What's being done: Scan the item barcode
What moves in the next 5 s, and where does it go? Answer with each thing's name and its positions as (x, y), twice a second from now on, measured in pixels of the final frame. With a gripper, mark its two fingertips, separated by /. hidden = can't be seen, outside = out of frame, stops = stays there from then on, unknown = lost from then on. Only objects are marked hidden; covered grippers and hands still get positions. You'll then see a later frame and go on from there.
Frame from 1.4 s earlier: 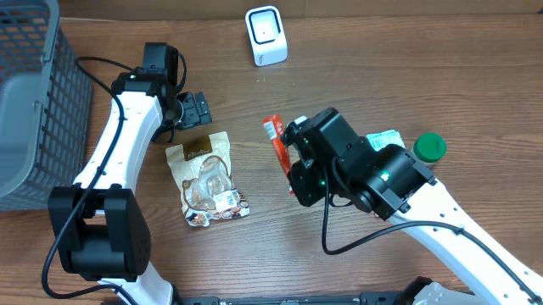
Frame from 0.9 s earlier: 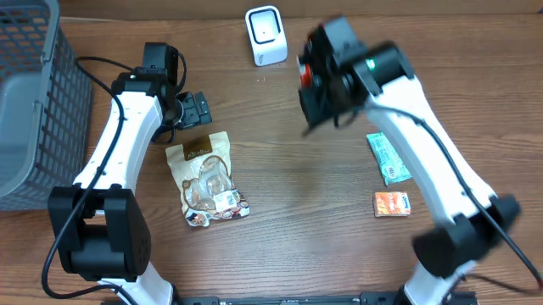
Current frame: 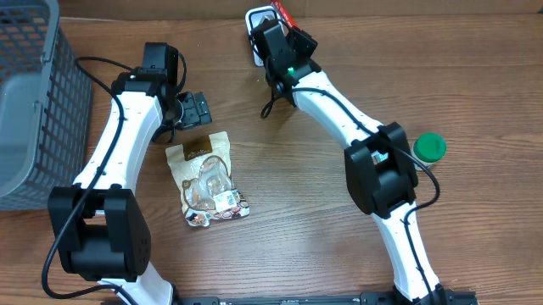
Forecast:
red stick packet: (287, 19) (290, 28) (293, 37) (299, 35) (360, 152) (358, 152) stops
beige snack pouch with clear window: (206, 179) (206, 179) (206, 179) (206, 179) (206, 179) (206, 179) (206, 179) (213, 177) (246, 174) (278, 170) (272, 166)
robot's right gripper: (305, 39)/(305, 39) (293, 51)/(293, 51) (297, 53)/(297, 53) (333, 77)/(333, 77) (372, 146)/(379, 146) (336, 152)/(361, 154) (215, 169)/(240, 159) (214, 174)/(240, 165) (264, 168)/(292, 167) (301, 163)/(328, 171) (305, 194)/(317, 198)

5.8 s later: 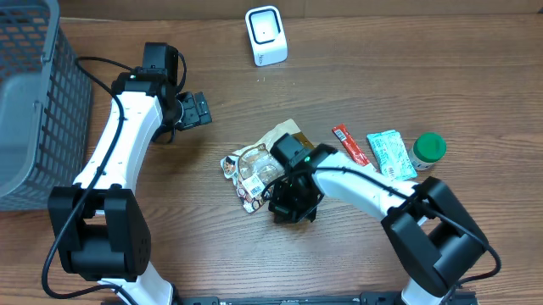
beige snack pouch with clear window: (268, 164) (268, 164) (268, 164) (268, 165) (268, 168) (269, 160) (261, 104) (252, 44) hidden hidden (288, 2)
robot's right gripper: (275, 221)/(275, 221) (277, 171)/(300, 171) (275, 152)/(297, 146) (278, 160)/(301, 152) (278, 167)/(294, 161) (287, 160)/(291, 159) (281, 133)/(286, 132) (284, 69)/(289, 68) outside outside outside

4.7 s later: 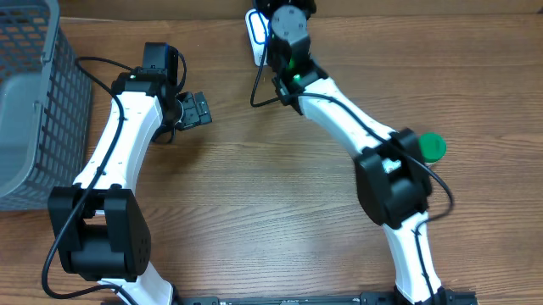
beige snack pouch with clear window: hidden (289, 2) (302, 1) (304, 1) (283, 4) (272, 9) (285, 21) (301, 79) (317, 137) (322, 157) (322, 157)
robot's right gripper: outside outside outside outside (279, 6)/(282, 4) (262, 28)/(265, 26) (284, 10)/(286, 9) (321, 30)/(323, 27) (328, 127)/(353, 106) (337, 123)/(375, 101) (337, 123)/(375, 100)

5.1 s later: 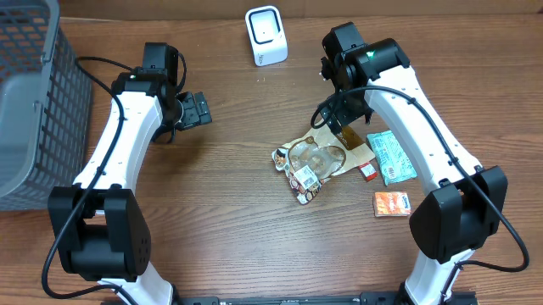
robot's right gripper: (337, 123)/(375, 100) (337, 117)/(376, 94) (382, 103)/(442, 79) (484, 183)/outside (473, 224)/outside (419, 174)/(481, 159) (380, 169)/(425, 159) (372, 175)/(413, 168) stops

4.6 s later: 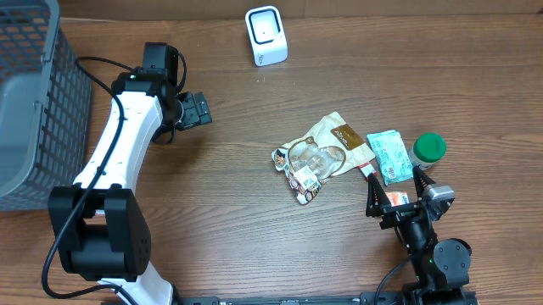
robot's left gripper: (164, 129)/(203, 117) (164, 129)/(203, 117) (164, 129)/(203, 117) (164, 129)/(203, 117) (164, 129)/(203, 117) (169, 125)/(209, 115) (141, 105)/(196, 97) (128, 137)/(185, 133) (131, 140)/(186, 144) (124, 163)/(182, 186) (134, 165)/(187, 181)

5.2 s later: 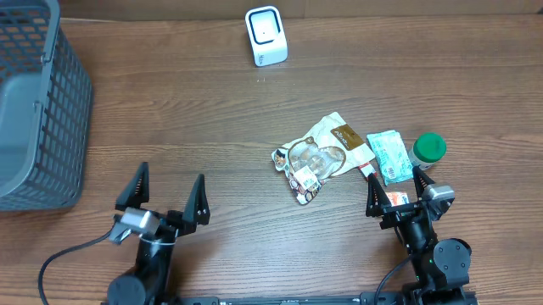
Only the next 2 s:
robot's left gripper: (148, 163)/(196, 176) (160, 177)/(205, 183) stops

